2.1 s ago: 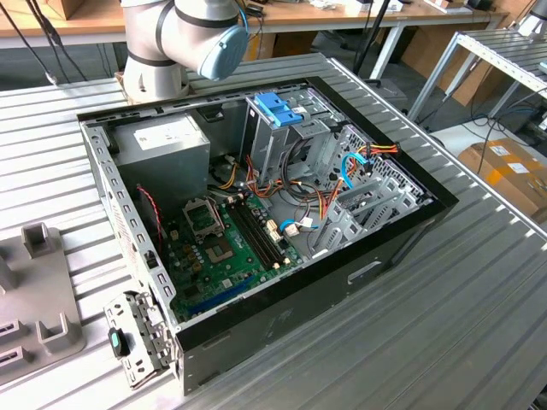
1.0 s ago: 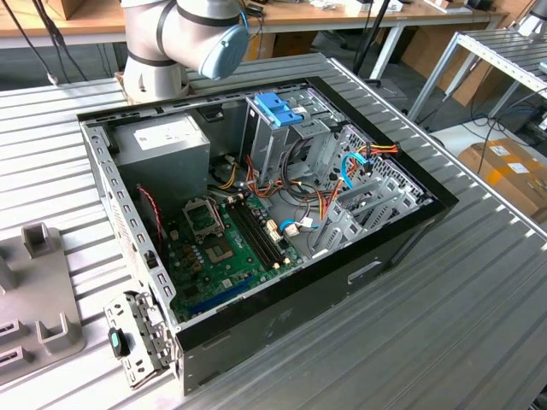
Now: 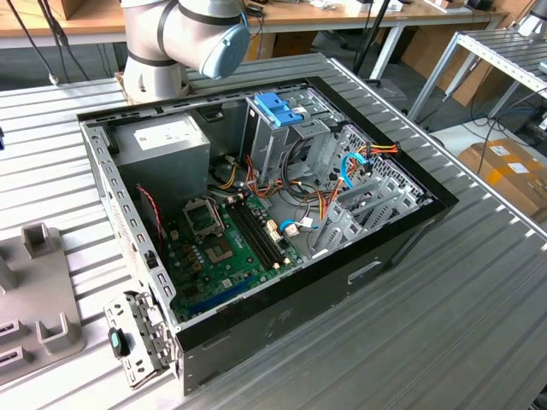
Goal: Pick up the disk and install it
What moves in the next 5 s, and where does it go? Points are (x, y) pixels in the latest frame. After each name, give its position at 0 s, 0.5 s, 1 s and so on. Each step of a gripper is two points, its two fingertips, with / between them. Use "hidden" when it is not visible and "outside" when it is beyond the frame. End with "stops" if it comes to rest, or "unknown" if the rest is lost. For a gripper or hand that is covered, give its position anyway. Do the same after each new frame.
hard disk in blue caddy: (1, 138) (1, 137) (3, 133) (5, 126) (7, 114) (10, 101) (12, 92) (14, 84) (19, 77) (27, 72) (39, 70)
gripper: outside outside outside outside outside outside outside outside outside outside (13, 28)/(17, 41)

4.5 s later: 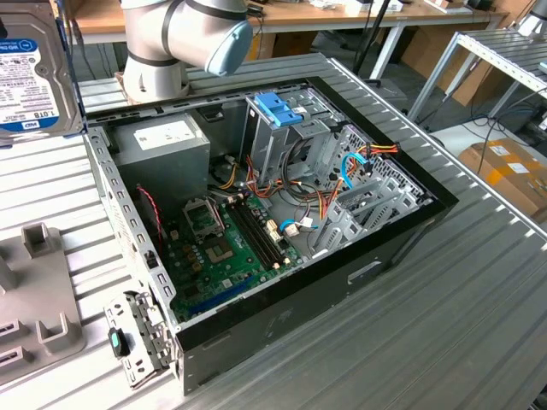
hard disk in blue caddy: (27, 72) (39, 70) (51, 69) (65, 67) (78, 66) (94, 63) (108, 61) (122, 60) (136, 58) (153, 56) (170, 54)
gripper: outside (13, 28)/(17, 41) (37, 26)/(42, 39) (57, 25)/(62, 37) (74, 24)/(79, 36) (87, 23)/(93, 35) (103, 21)/(109, 33) (116, 20)/(123, 32) (133, 19)/(140, 30) (151, 18)/(158, 29) (170, 17)/(178, 27)

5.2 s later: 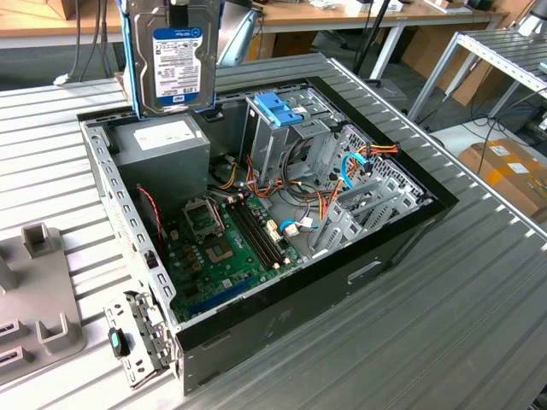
hard disk in blue caddy: (174, 54) (192, 51) (202, 51) (215, 50) (220, 49) (225, 48) (230, 47) (238, 47) (248, 46) (259, 45) (269, 44)
gripper: (176, 16)/(184, 27) (191, 15)/(199, 25) (206, 15)/(215, 24) (215, 14)/(224, 24) (215, 14)/(224, 24) (217, 14)/(225, 24) (226, 13)/(235, 23) (237, 13)/(246, 22) (251, 12)/(260, 21) (263, 12)/(272, 20) (273, 11)/(282, 20)

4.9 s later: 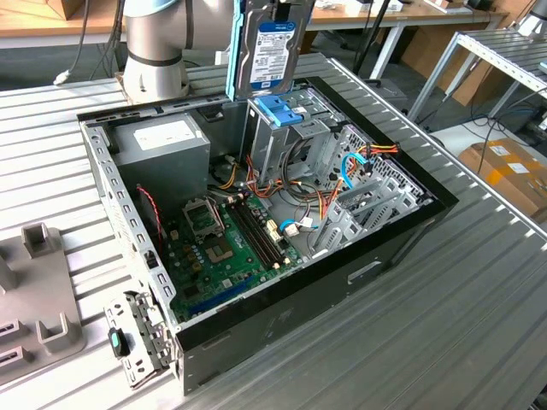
hard disk in blue caddy: (268, 44) (277, 44) (286, 43) (295, 42) (296, 43) (297, 43) (298, 44) (301, 46) (303, 48) (306, 50) (308, 52)
gripper: (271, 11)/(280, 20) (283, 10)/(292, 19) (295, 10)/(304, 18) (301, 9)/(310, 18) (301, 9)/(310, 18) (301, 10)/(311, 18) (304, 12)/(313, 20) (306, 14)/(316, 22) (309, 15)/(319, 24) (311, 16)/(321, 25) (312, 18)/(322, 26)

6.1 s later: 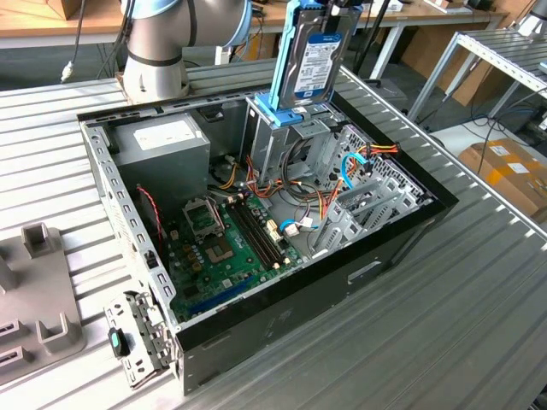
hard disk in blue caddy: (313, 56) (314, 57) (317, 59) (320, 62) (323, 65) (328, 70) (333, 76) (339, 81) (345, 86) (350, 92) (358, 99)
gripper: (318, 22)/(329, 31) (320, 23)/(330, 32) (321, 24)/(332, 33) (325, 27)/(336, 36) (329, 30)/(340, 39) (335, 34)/(346, 44) (340, 38)/(351, 48) (345, 42)/(357, 52) (352, 48)/(364, 58) (360, 54)/(372, 64) (368, 60)/(381, 71)

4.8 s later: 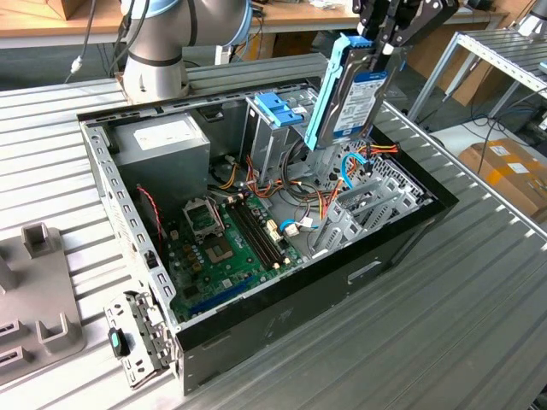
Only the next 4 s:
hard disk in blue caddy: (354, 95) (363, 104) (373, 113) (381, 121) (387, 126) (393, 132) (397, 137) stops
gripper: (365, 58)/(378, 69) (372, 63)/(385, 74) (384, 73)/(398, 84) (394, 81)/(409, 93) (402, 87)/(417, 100) (409, 92)/(424, 105) (414, 97)/(430, 110) stops

